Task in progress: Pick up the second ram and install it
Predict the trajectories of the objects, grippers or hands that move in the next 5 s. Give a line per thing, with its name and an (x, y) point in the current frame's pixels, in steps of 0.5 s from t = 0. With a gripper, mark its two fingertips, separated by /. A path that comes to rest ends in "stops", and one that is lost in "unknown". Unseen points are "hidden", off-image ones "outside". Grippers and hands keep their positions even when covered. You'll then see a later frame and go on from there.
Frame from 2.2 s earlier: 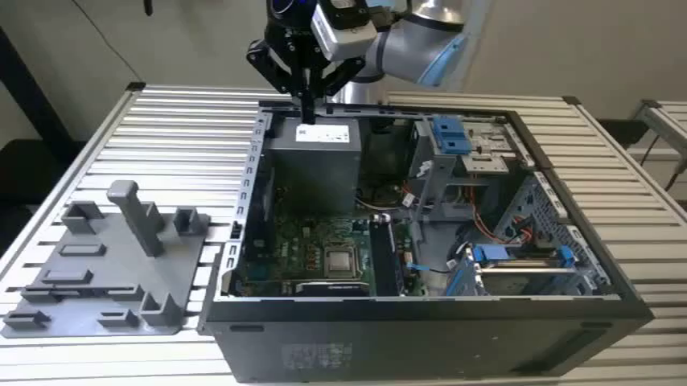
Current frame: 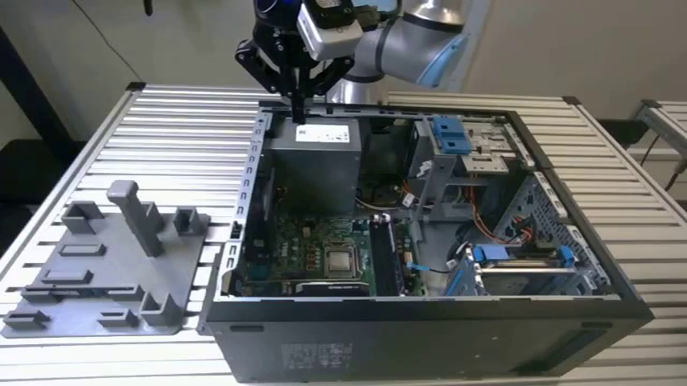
gripper: (298, 119)/(298, 119) (291, 119)/(290, 119) (281, 119)/(281, 119) (272, 119)/(271, 119) (263, 119)/(262, 119) (256, 120)/(255, 120) (247, 120)/(247, 120) (237, 121)/(237, 121) (229, 121)/(228, 121) (217, 121)/(217, 121) (205, 121)/(205, 121)

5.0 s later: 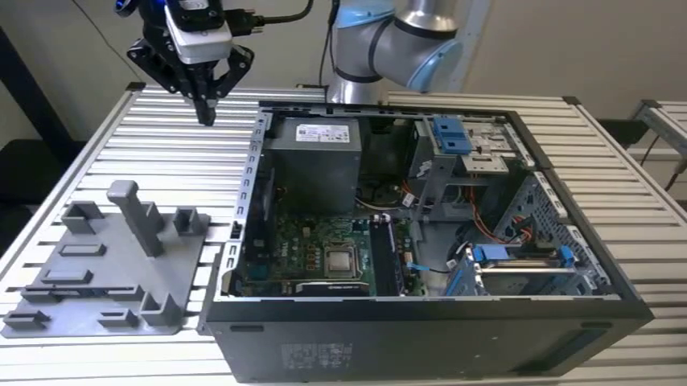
gripper: (205, 121)/(205, 121) (191, 122)/(191, 121) (177, 122)/(176, 122) (163, 122)/(162, 122) (149, 122)/(149, 122) (138, 122)/(137, 122) (125, 122)/(125, 122) (112, 123)/(112, 123) (99, 123)/(98, 123) (86, 123)/(85, 123) (72, 123)/(72, 123)

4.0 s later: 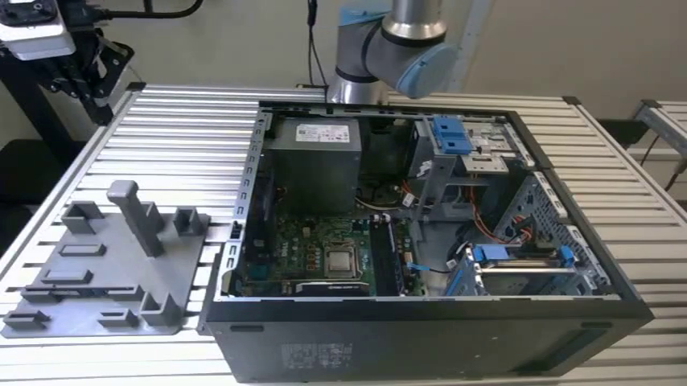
gripper: (99, 123)/(98, 123) (86, 123)/(85, 123) (72, 123)/(72, 123) (64, 124)/(64, 124) (63, 124)/(62, 124) (61, 126)/(61, 126) (57, 132)/(56, 132) (52, 139)/(52, 139) (47, 147)/(46, 147) (41, 155)/(40, 155) (33, 166)/(33, 166)

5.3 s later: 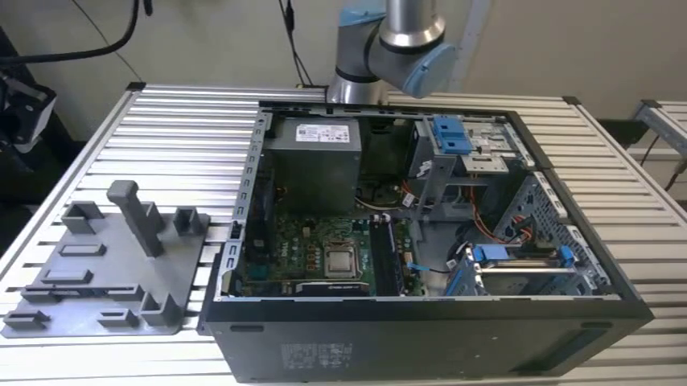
gripper: (27, 171)/(27, 171) (18, 180)/(18, 180) (12, 188)/(12, 188) (10, 191)/(10, 191) (7, 197)/(6, 197) stops

